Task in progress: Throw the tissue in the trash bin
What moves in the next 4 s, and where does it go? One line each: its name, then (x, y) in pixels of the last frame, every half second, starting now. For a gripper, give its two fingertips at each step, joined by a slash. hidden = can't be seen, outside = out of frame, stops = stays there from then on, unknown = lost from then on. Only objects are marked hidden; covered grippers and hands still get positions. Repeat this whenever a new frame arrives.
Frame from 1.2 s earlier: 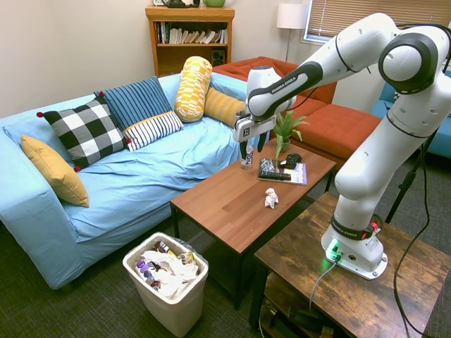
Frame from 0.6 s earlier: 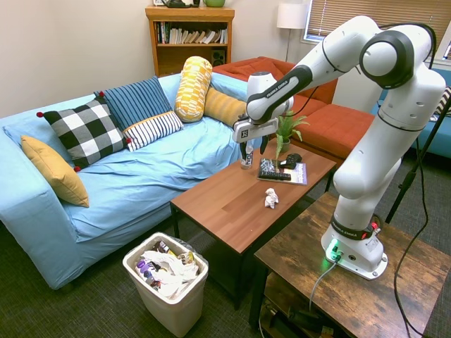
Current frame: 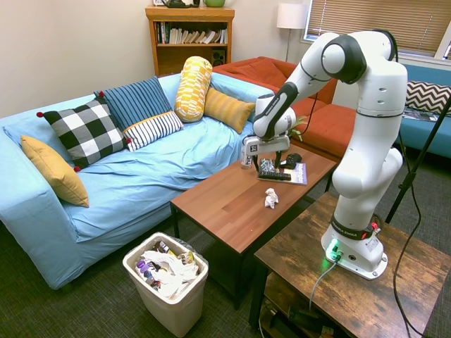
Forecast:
crumpled white tissue: (271, 198) (271, 198) (271, 198) (270, 198) (268, 198) (265, 194) (248, 191) (215, 208) (186, 223)
robot gripper: (259, 173)/(276, 168) (262, 187)/(280, 182) (264, 197)/(281, 193) (264, 199)/(278, 196) (264, 199)/(274, 196) (262, 195)/(267, 193) (244, 193)/(248, 191) (210, 210)/(215, 208) (181, 225)/(186, 223)

